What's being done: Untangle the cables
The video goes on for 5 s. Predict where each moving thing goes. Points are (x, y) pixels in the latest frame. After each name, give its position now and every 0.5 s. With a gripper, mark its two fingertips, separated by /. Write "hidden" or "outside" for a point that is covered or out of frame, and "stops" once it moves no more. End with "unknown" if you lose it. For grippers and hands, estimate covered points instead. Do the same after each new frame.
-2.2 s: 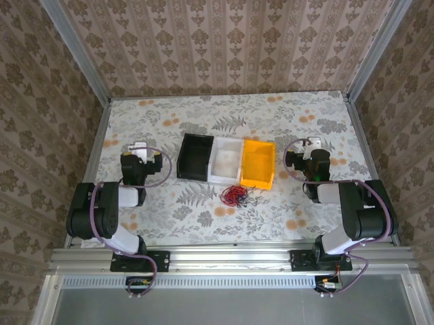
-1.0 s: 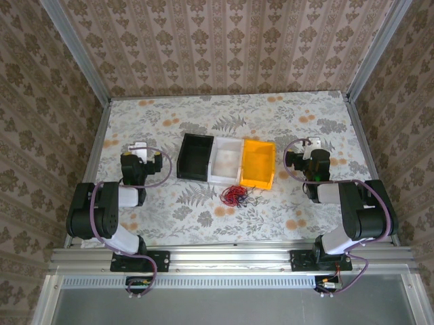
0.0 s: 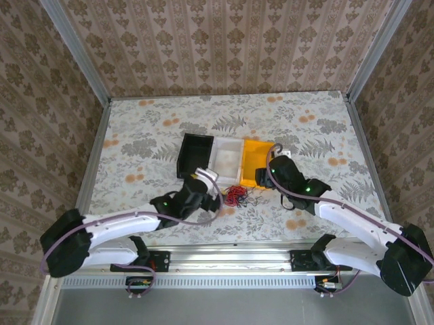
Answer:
thin dark blue cable: (247, 198) (247, 198) (246, 197) (245, 195) (264, 193) (282, 192) (301, 190) (290, 168) (278, 146) (267, 138) (259, 149)
thin dark blue cable: (242, 198) (242, 198) (242, 198) (240, 195) (234, 194) (228, 192) (222, 191) (226, 191) (230, 190) stops
thin black cable: (241, 198) (241, 198) (240, 197) (239, 195) (232, 194) (226, 193) (220, 192) (224, 192) (228, 192) stops
thin black cable: (238, 197) (238, 197) (238, 197) (237, 194) (230, 193) (224, 192) (218, 190) (221, 190) (225, 190) stops
red cable: (233, 196) (233, 196) hidden hidden hidden hidden (210, 188) (213, 188) (216, 189) (219, 189) (221, 188)
red cable: (235, 194) (235, 196) hidden hidden hidden hidden (212, 186) (215, 187) (218, 187) (221, 187) (223, 187)
robot's left gripper: (199, 178)/(221, 191) (219, 188)/(236, 205) (224, 188)/(238, 203) (232, 194)/(232, 194) (224, 195)/(224, 196) (219, 192)/(219, 193) (205, 197)/(205, 197) (210, 196)/(210, 196) (217, 196)/(217, 197) stops
robot's right gripper: (261, 171)/(279, 171) (251, 192)/(263, 192) (248, 190)/(252, 190) (251, 185)/(251, 185) (263, 177)/(263, 178) (292, 166)/(292, 166) (321, 164)/(321, 164) (317, 135)/(318, 135) (293, 110)/(293, 110) (279, 114)/(279, 114) (270, 120)/(270, 120)

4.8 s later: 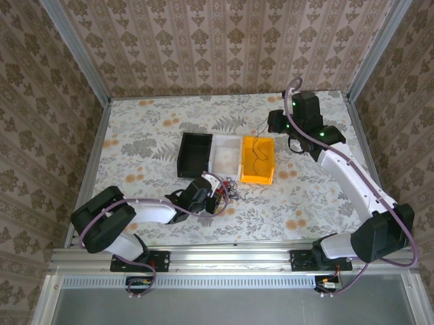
thin dark blue cable: (260, 146) (257, 154) (256, 157) (255, 160) (256, 160) (256, 159) (257, 158) stops
thin dark blue cable: (233, 190) (233, 190) (234, 191) (234, 191) (237, 193) (237, 193) (237, 194) (238, 193) (243, 190) (272, 179) (280, 162)
robot's left gripper: (219, 196)/(219, 196) (219, 196)/(219, 196) (219, 196)/(219, 196) (221, 196)/(221, 196) (222, 198)/(223, 199) (211, 190)/(224, 199) (208, 196)/(219, 203) (214, 196)/(222, 200) (219, 192)/(219, 192) (210, 192)/(210, 192) (211, 192)/(211, 192)
robot's right gripper: (271, 116)/(271, 116) (269, 127)/(270, 127) (264, 147)/(264, 147) (257, 154)/(261, 153) (259, 148)/(273, 148) (242, 177)/(254, 175) (239, 186)/(245, 186) (237, 185)/(238, 185) (248, 184)/(248, 184) (291, 168)/(292, 168) (291, 157)/(292, 158)

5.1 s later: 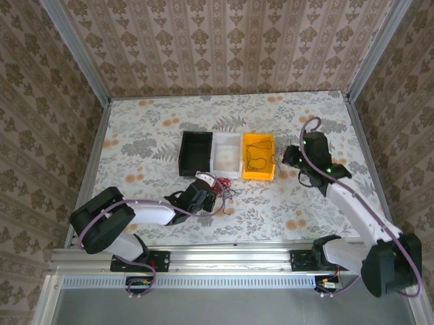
thin dark blue cable: (277, 159) (256, 158) stops
thin black cable: (229, 196) (230, 196) (230, 196) (230, 196) (234, 186) (241, 187) (254, 187) (261, 181) (285, 184) (282, 165) (279, 146)
thin black cable: (224, 190) (226, 190) (226, 190) (226, 190) (224, 188) (221, 187) (217, 186) (211, 187) (184, 182) (193, 184) (203, 185)
red cable: (220, 186) (221, 186) (221, 186) (222, 186) (216, 186) (213, 186) (210, 183) (202, 183) (176, 181) (185, 182) (195, 183)
red cable: (222, 184) (224, 184) (224, 184) (224, 184) (219, 185) (216, 184) (213, 183) (204, 183) (178, 180) (187, 181) (196, 183)
robot's left gripper: (212, 192)/(212, 192) (213, 193)/(213, 193) (214, 193)/(214, 193) (214, 194)/(214, 194) (207, 193)/(207, 193) (204, 193)/(204, 193) (204, 191)/(204, 191) (192, 192)/(192, 192) (168, 195)/(168, 195) (166, 195)/(166, 195) (190, 193)/(190, 193)
robot's right gripper: (287, 152)/(287, 152) (255, 147)/(266, 149) (238, 193)/(249, 190) (235, 192)/(238, 192) (259, 181)/(260, 181) (287, 184)/(288, 184) (314, 183)/(315, 184) (336, 179)/(336, 180) (339, 178)/(339, 178) (326, 164)/(327, 164) (300, 120)/(300, 120)

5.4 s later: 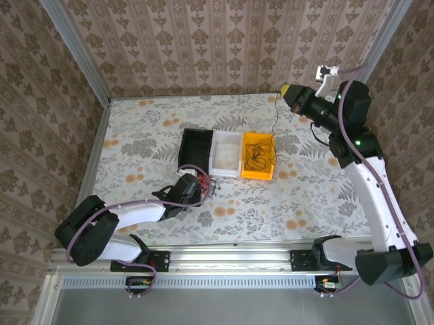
thin black cable: (276, 131) (243, 131) (229, 146) (227, 158) stops
thin black cable: (210, 186) (211, 186) (212, 186) (212, 186) (212, 186) (211, 186) (211, 186) (210, 186) (212, 185) (224, 181) (240, 177)
robot's right gripper: (283, 88)/(283, 88) (257, 72)/(257, 72) (239, 123)/(239, 124) (237, 142)/(237, 142) (233, 141)/(234, 141) (225, 145)/(235, 144) (218, 167)/(229, 164) (213, 188)/(222, 186) (219, 187)/(219, 187) (269, 185)/(269, 185) (300, 177)/(300, 177)

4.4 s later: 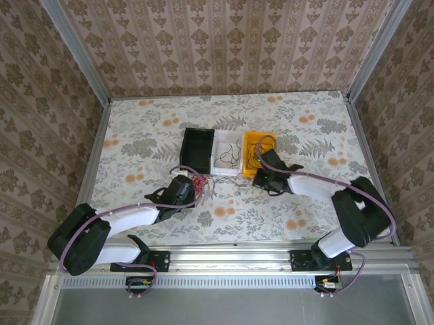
thin black cable: (220, 182) (236, 178) (300, 170) (317, 160) (268, 135) (244, 133) (238, 142) (233, 150) (231, 154) stops
red cable: (198, 183) (197, 183) (196, 182) (202, 183) (219, 188) (221, 192) (220, 192) (218, 192) (216, 192) (216, 191) (219, 193)
red cable: (200, 183) (199, 182) (198, 181) (204, 182) (221, 187) stops
robot's left gripper: (189, 193)/(189, 193) (186, 193)/(186, 193) (185, 191)/(185, 191) (192, 189)/(192, 189) (217, 193)/(217, 193) (211, 197)/(211, 197) (209, 197)/(209, 197) (208, 197)/(209, 197) (208, 197)/(208, 197) (206, 196)/(209, 196) (188, 189)/(197, 190)
robot's right gripper: (258, 182)/(258, 182) (291, 181)/(291, 182) (338, 176)/(338, 176) (337, 166)/(337, 166) (291, 121)/(291, 121) (251, 121)/(252, 121) (243, 133)/(244, 133) (230, 138)/(242, 137) (223, 180)/(235, 176) (226, 192)/(230, 191) (234, 192)/(235, 192)

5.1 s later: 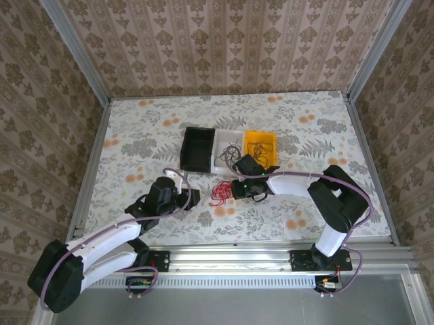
red cable: (220, 194) (221, 193) (221, 192) (223, 192) (226, 191) (234, 188) (242, 184) (247, 185) (247, 186) (232, 174) (207, 155)
red cable: (223, 190) (224, 190) (225, 190) (225, 190) (231, 191) (244, 189) (253, 186) (253, 187) (254, 188) stops
robot's left gripper: (190, 191)/(198, 192) (208, 205)/(215, 208) (211, 200)/(219, 203) (216, 200)/(223, 203) (218, 200)/(218, 200) (188, 196)/(189, 196) (186, 190)/(195, 191) (225, 184)/(234, 189) (233, 182)/(233, 182) (202, 176)/(202, 176) (164, 163)/(165, 163)
robot's right gripper: (234, 192)/(236, 192) (234, 193)/(235, 193) (234, 193)/(235, 193) (234, 193)/(235, 193) (238, 193)/(239, 192) (257, 192)/(257, 192) (262, 192)/(263, 192) (262, 192)/(263, 192) (263, 193)/(265, 193) (266, 193)/(268, 194) (267, 193)/(268, 193)

